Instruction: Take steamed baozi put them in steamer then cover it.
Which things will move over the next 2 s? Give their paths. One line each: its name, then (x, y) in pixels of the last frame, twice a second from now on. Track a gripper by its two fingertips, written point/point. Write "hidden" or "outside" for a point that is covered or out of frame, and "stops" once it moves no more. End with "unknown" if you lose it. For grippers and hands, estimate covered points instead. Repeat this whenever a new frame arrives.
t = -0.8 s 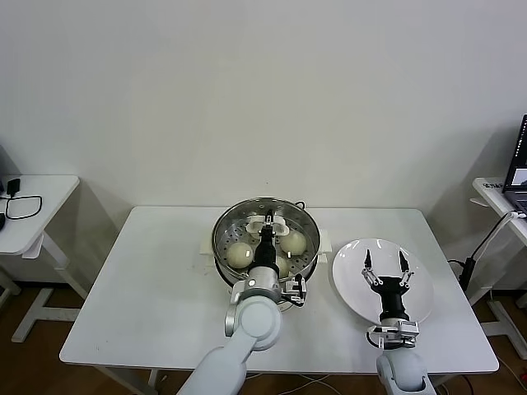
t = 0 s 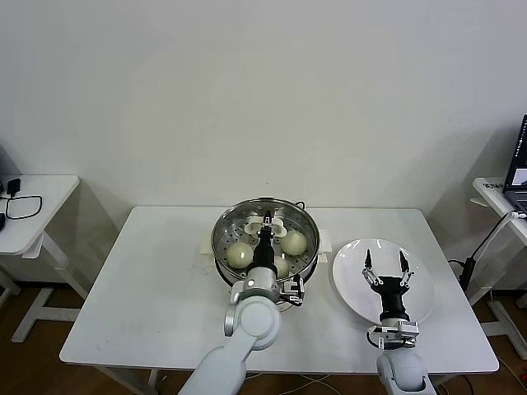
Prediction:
robot's left gripper: (269, 209)/(269, 213) (267, 204)/(267, 219) (260, 207)/(264, 232) (212, 196)/(235, 220) (152, 209)/(188, 220)
robot's right gripper: (403, 252)/(370, 250) (403, 253)/(370, 251) (401, 251)/(368, 250) (396, 256)/(364, 255) (396, 261)/(364, 259)

